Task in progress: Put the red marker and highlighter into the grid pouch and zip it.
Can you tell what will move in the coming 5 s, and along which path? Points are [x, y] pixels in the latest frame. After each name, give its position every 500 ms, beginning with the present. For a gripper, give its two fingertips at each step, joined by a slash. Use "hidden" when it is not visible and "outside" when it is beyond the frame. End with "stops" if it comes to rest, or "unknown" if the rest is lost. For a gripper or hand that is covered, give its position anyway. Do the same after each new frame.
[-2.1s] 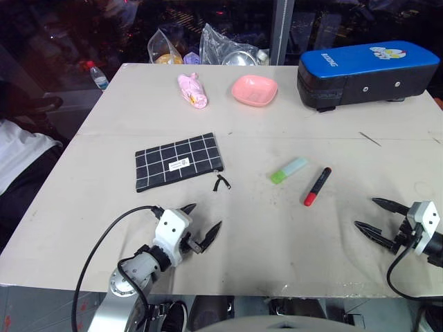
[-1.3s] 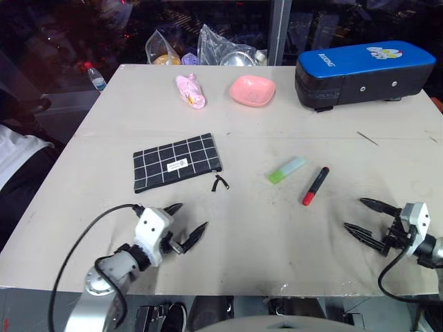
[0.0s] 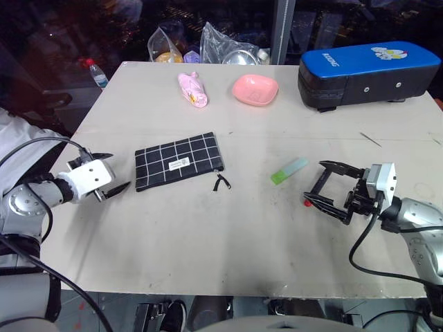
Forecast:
black grid pouch: [179, 162] [189, 159] [209, 151] [222, 143] [233, 133] [232, 131] [238, 128] [262, 137] [265, 140] [269, 142] [269, 142]
left gripper: [113, 155]/[131, 182] [145, 154]/[153, 184] [176, 148]/[184, 177] [194, 140]/[203, 167] [210, 127]/[219, 154] [219, 138]/[223, 146] [225, 137]/[227, 141] [238, 145]/[242, 150] [242, 151]/[245, 155] [245, 156]/[248, 160] [245, 156]/[248, 160]
right gripper: [303, 194]/[319, 162] [304, 193]/[320, 162] [304, 191]/[321, 160] [305, 188]/[323, 159] [307, 179]/[329, 155] [308, 184]/[331, 159] [307, 181]/[330, 158] [300, 165]/[325, 148] [296, 153]/[318, 140] [291, 142]/[311, 132] [296, 140]/[304, 136]

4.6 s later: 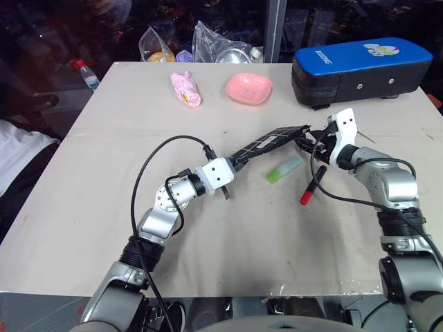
black grid pouch: [269, 142] [269, 143] [270, 144] [271, 144] [272, 144] [273, 145] [274, 146] [275, 149] [278, 152] [278, 151] [276, 149]
left gripper: [245, 156]/[248, 160] [245, 156]/[248, 160] [245, 156]/[248, 160] [243, 151]/[246, 156] [243, 147]/[246, 151] [249, 150]/[251, 154] [252, 155]/[254, 159] [252, 162]/[254, 166] stops
right gripper: [295, 138]/[307, 131] [296, 141]/[303, 137] [293, 146]/[297, 142] [285, 151]/[288, 148] [277, 153]/[279, 151] [271, 153]/[273, 150] [266, 156]/[268, 152] [262, 163]/[264, 160] [258, 176]/[264, 156] [281, 168]/[285, 156] [294, 158]/[297, 154]

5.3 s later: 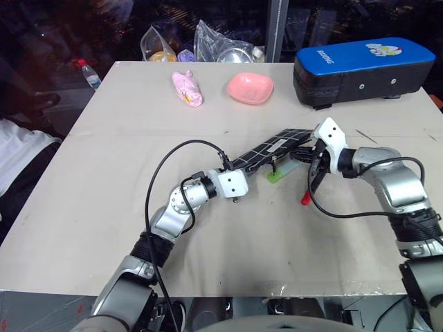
black grid pouch: [275, 147] [276, 148] [275, 145] [276, 146] [276, 146] [271, 145] [266, 143] [262, 138] stops
red and black marker: [314, 185] [314, 185] [314, 185] [314, 185] [314, 185] [314, 185] [314, 185] [314, 185] [314, 185] [317, 178] [337, 156]
left gripper: [253, 160]/[255, 165] [254, 160]/[256, 164] [254, 158]/[256, 163] [254, 158]/[256, 163] [254, 158]/[256, 163] [254, 155]/[256, 159] [254, 152]/[256, 156] [245, 150]/[248, 154] stops
right gripper: [289, 154]/[291, 151] [301, 148]/[303, 145] [297, 146]/[299, 142] [302, 143]/[305, 140] [287, 147]/[289, 143] [274, 150]/[279, 137] [264, 154]/[272, 130] [293, 153]/[315, 126] [297, 187]/[323, 174] [313, 186]/[321, 184] [336, 162]/[342, 159]

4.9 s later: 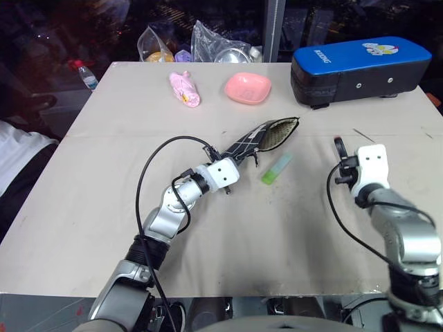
black grid pouch: [259, 138] [261, 139] [260, 143] [257, 145] [244, 139] [228, 135] [225, 136] [232, 134] [241, 132] [253, 134] [257, 137]
red and black marker: [345, 159] [307, 142] [282, 143] [262, 147] [234, 145] [219, 142] [216, 143] [222, 142] [229, 140] [242, 141] hidden
green highlighter: [277, 169] [277, 169] [277, 169] [277, 169] [277, 169] [277, 169] [278, 166] [283, 153] [285, 139] [286, 120] hidden
left gripper: [243, 151]/[246, 156] [245, 151]/[248, 155] [244, 153]/[247, 157] [241, 155]/[243, 159] [223, 149]/[226, 153] [207, 146]/[211, 150] [205, 149]/[208, 153] [212, 144]/[215, 149] [221, 140]/[224, 145] [235, 143]/[238, 147] [243, 145]/[246, 150]
right gripper: [343, 166]/[350, 164] [311, 146]/[313, 139] [286, 147]/[286, 138] [265, 156]/[267, 133] [269, 151]/[270, 113] [275, 180]/[271, 151] [279, 182]/[272, 157] [281, 164]/[277, 147] [281, 147]/[280, 134] [280, 127]/[280, 116] [258, 142]/[258, 132]

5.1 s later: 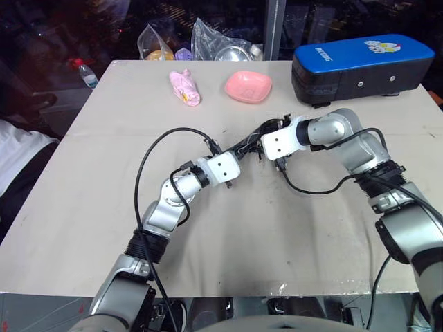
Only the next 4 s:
black grid pouch: [258, 138] [269, 139] [280, 143] [285, 148] [284, 149] [285, 147] [285, 149] [280, 154] [275, 160]
green highlighter: hidden [275, 141] [282, 144] [287, 147] hidden hidden hidden hidden hidden
left gripper: [244, 146]/[247, 150] [249, 148]/[252, 153] [256, 154]/[259, 158] [261, 158]/[264, 162] [260, 162]/[262, 166] [260, 163]/[262, 167] [258, 164]/[261, 169] [239, 169]/[250, 182] [215, 174]/[235, 199]
right gripper: [254, 145]/[253, 135] [273, 161]/[279, 132] [266, 178]/[282, 157] [260, 169]/[278, 158] [273, 165]/[276, 160] [293, 153]/[296, 149] [323, 145]/[325, 142] [333, 162]/[342, 151] [339, 185]/[358, 165]

